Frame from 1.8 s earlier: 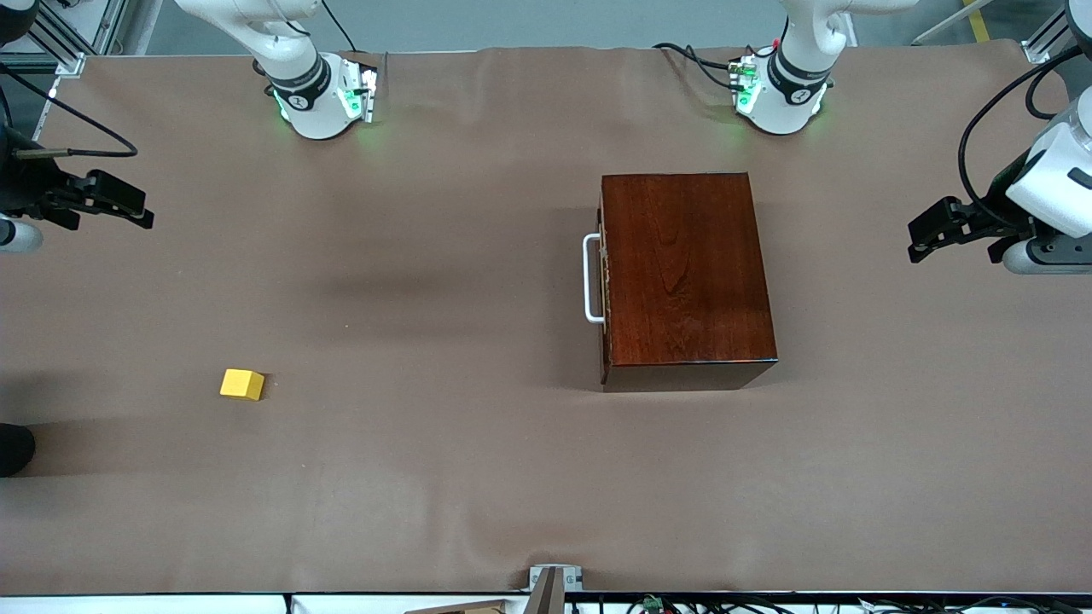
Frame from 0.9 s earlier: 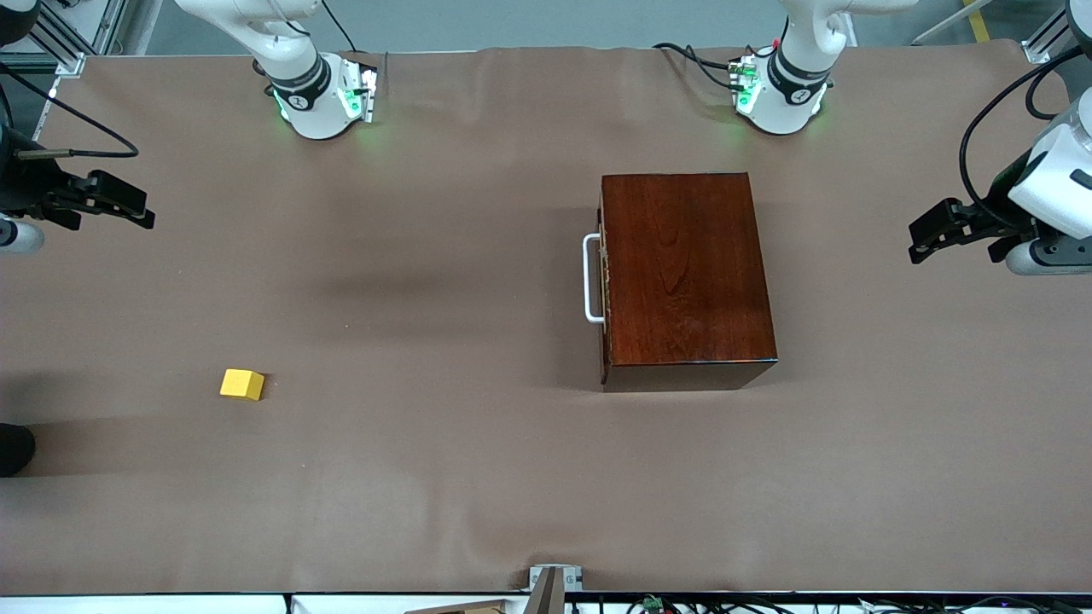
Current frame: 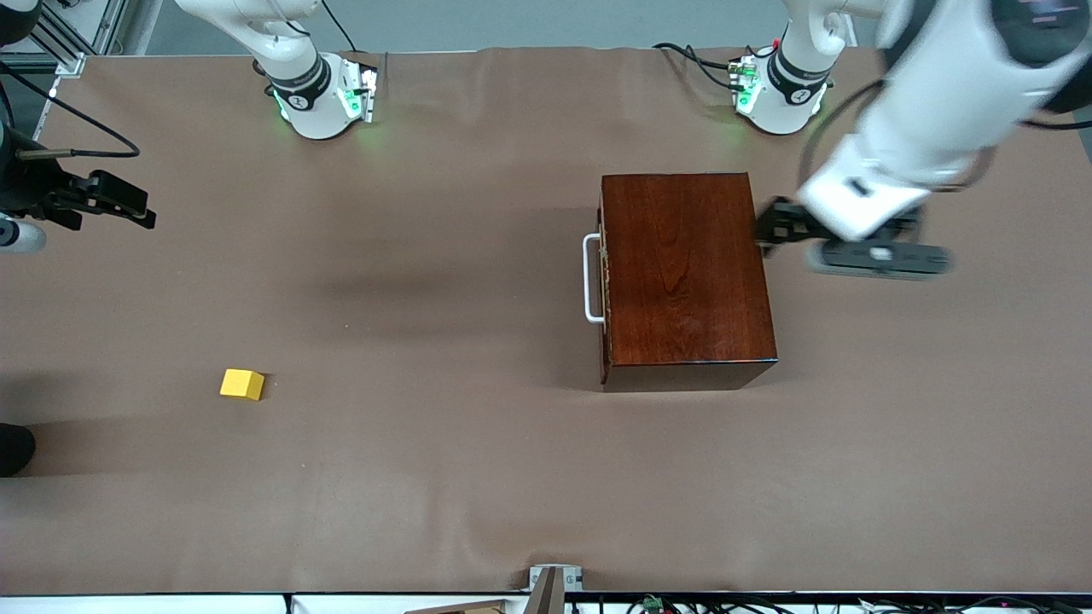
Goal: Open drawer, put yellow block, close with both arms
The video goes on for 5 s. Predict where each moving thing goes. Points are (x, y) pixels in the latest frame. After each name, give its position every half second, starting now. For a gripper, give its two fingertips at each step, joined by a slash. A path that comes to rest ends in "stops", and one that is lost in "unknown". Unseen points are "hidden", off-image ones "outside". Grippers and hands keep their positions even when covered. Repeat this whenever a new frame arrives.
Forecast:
wooden drawer with white handle: (659, 281) (659, 281) (659, 281) (659, 281) (659, 281) (659, 281) (649, 281) (633, 281) (616, 282) (597, 282) (579, 283)
robot's left gripper: (761, 252)/(829, 258) (594, 227)/(657, 226) (521, 246)/(575, 245) (535, 269)/(583, 267) (546, 281)/(594, 277) (542, 284)/(589, 278) (542, 284)/(588, 278) (516, 286)/(563, 282) (497, 284)/(544, 283) (472, 278)/(520, 280) (459, 279)/(507, 283)
robot's right gripper: (84, 223)/(152, 222) (84, 223)/(152, 222) (85, 223)/(152, 222) (85, 223)/(153, 222) (85, 223)/(153, 222) (88, 223)/(155, 221) (95, 244)/(159, 245) (120, 306)/(177, 310) (138, 330)/(193, 333) (157, 350)/(209, 353) (176, 373)/(226, 374)

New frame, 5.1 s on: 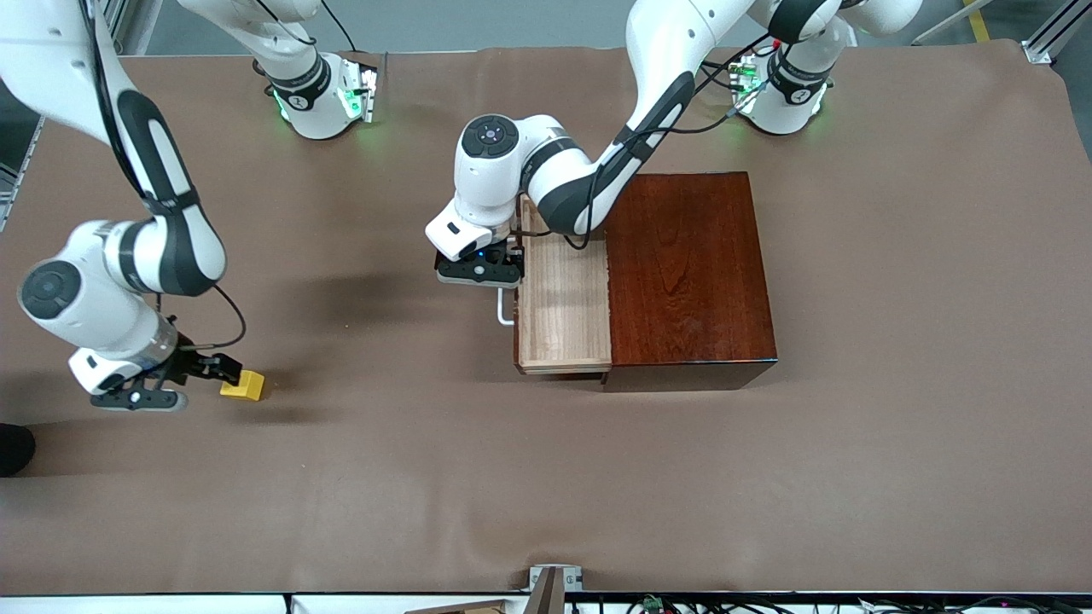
yellow block: (242, 384) (242, 384) (243, 385) (245, 387) (241, 378) (243, 381) (259, 382) (322, 373) (404, 342) (486, 309) (550, 289)
robot's left gripper: (453, 278)/(502, 282) (445, 274)/(493, 280) (449, 276)/(499, 280) (504, 263)/(563, 257) (697, 254)/(765, 243) (862, 259)/(930, 246) (892, 244)/(963, 243) (894, 250)/(965, 248) (892, 253)/(962, 252) (889, 264)/(958, 263) (890, 265)/(959, 263)
robot's right gripper: (184, 380)/(233, 380) (210, 385)/(255, 388) (223, 385)/(265, 387) (235, 387)/(260, 389) (233, 380)/(261, 381) (226, 385)/(256, 379) (242, 390)/(273, 376) (306, 387)/(328, 359) (377, 369)/(389, 337) (484, 319)/(485, 288) (552, 300)/(548, 270)

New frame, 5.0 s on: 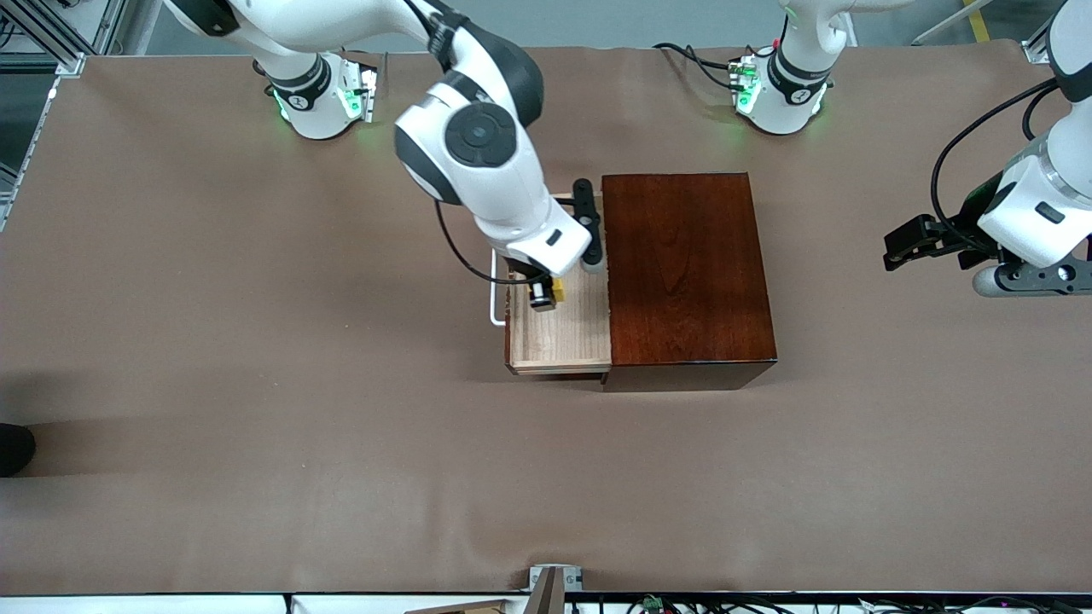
robot's left gripper: (890, 265)/(959, 263) (891, 265)/(960, 263) (895, 266)/(964, 264) (895, 266)/(964, 264) (895, 266)/(963, 264) (894, 267)/(963, 265) (882, 269)/(951, 269) (810, 253)/(880, 262) (739, 230)/(806, 249) (628, 188)/(682, 226) (503, 184)/(529, 235)
robot's right gripper: (550, 301)/(546, 271) (559, 309)/(554, 280) (560, 314)/(555, 287) (556, 319)/(550, 288) (560, 321)/(554, 275) (499, 332)/(510, 281) (361, 377)/(393, 325) (272, 378)/(329, 340) (186, 349)/(253, 325) (132, 314)/(201, 296) (95, 299)/(165, 286)

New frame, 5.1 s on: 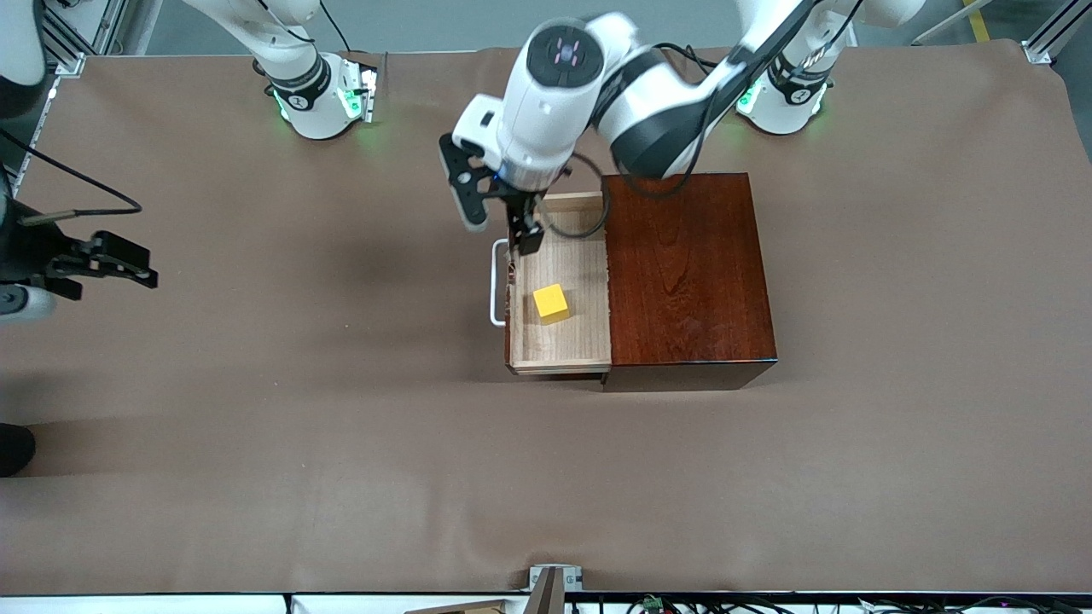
yellow block: (551, 304) (551, 304) (557, 303) (562, 302) (576, 302) (602, 301) (618, 300) hidden hidden hidden hidden
wooden drawer with white handle: (567, 283) (567, 283) (574, 283) (581, 283) (600, 282) (632, 281) (654, 281) stops
robot's left gripper: (494, 195)/(514, 246) (488, 245)/(495, 292) (490, 258)/(497, 303) (495, 260)/(500, 304) (531, 259)/(534, 303) (562, 258)/(564, 302) (601, 259)/(604, 305) (587, 268)/(594, 312) (539, 237)/(557, 276) (572, 221)/(629, 241) (730, 271)/(800, 265)
robot's right gripper: (85, 293)/(154, 282) (44, 249)/(119, 242) (42, 211)/(111, 212) (42, 209)/(110, 212) (37, 204)/(104, 208) (30, 205)/(100, 211) (21, 207)/(98, 213) (28, 209)/(104, 214) stops

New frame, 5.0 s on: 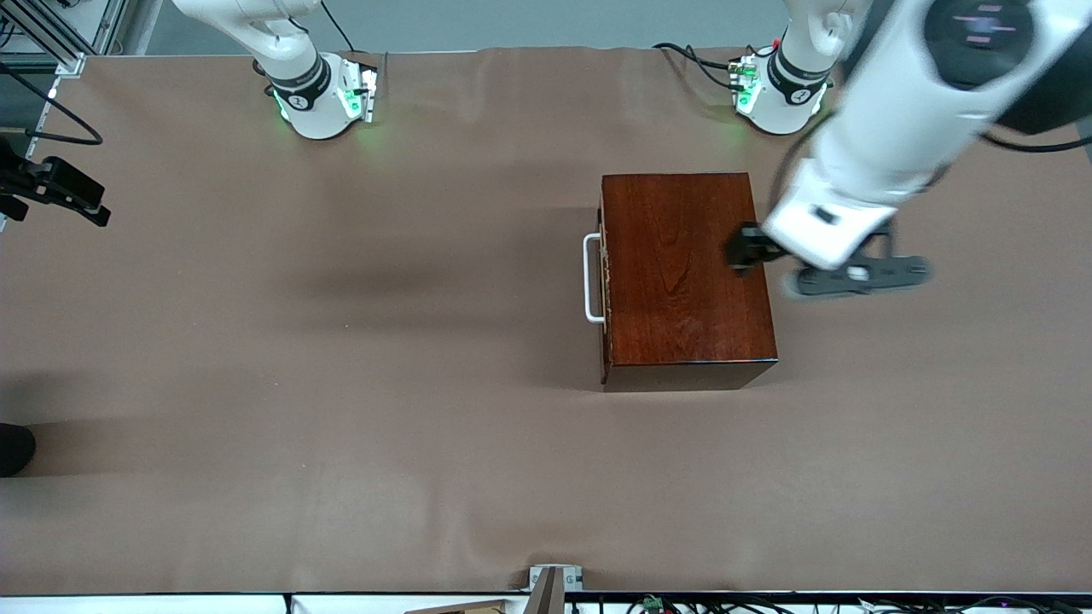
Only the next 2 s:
robot's left gripper: (743, 270)/(813, 263) (835, 254)/(905, 247) (896, 255)/(964, 249) (905, 249)/(975, 247) (906, 249)/(976, 248)

